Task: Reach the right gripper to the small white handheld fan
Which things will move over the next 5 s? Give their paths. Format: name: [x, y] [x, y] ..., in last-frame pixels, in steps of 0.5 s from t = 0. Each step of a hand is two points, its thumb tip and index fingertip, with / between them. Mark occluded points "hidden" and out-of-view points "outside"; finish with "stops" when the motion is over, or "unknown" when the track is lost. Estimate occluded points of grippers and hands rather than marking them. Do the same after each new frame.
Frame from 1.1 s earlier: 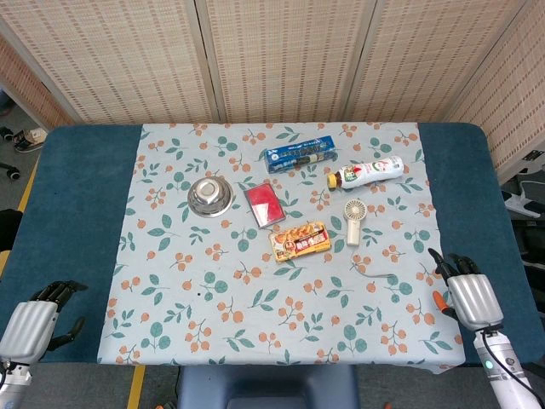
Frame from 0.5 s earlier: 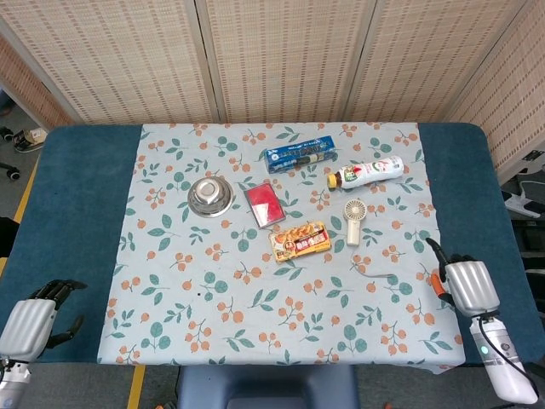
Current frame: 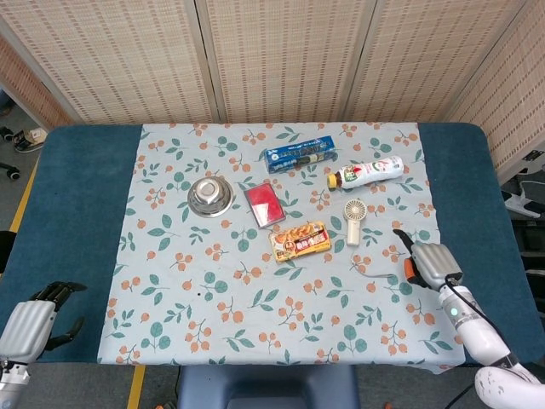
right robot hand: [408, 260]/[394, 230] [389, 252]/[379, 227] [381, 251]/[370, 226] [377, 247]/[366, 223] [374, 247]/[364, 224] [370, 247]/[360, 224] [368, 246]/[358, 223] stops

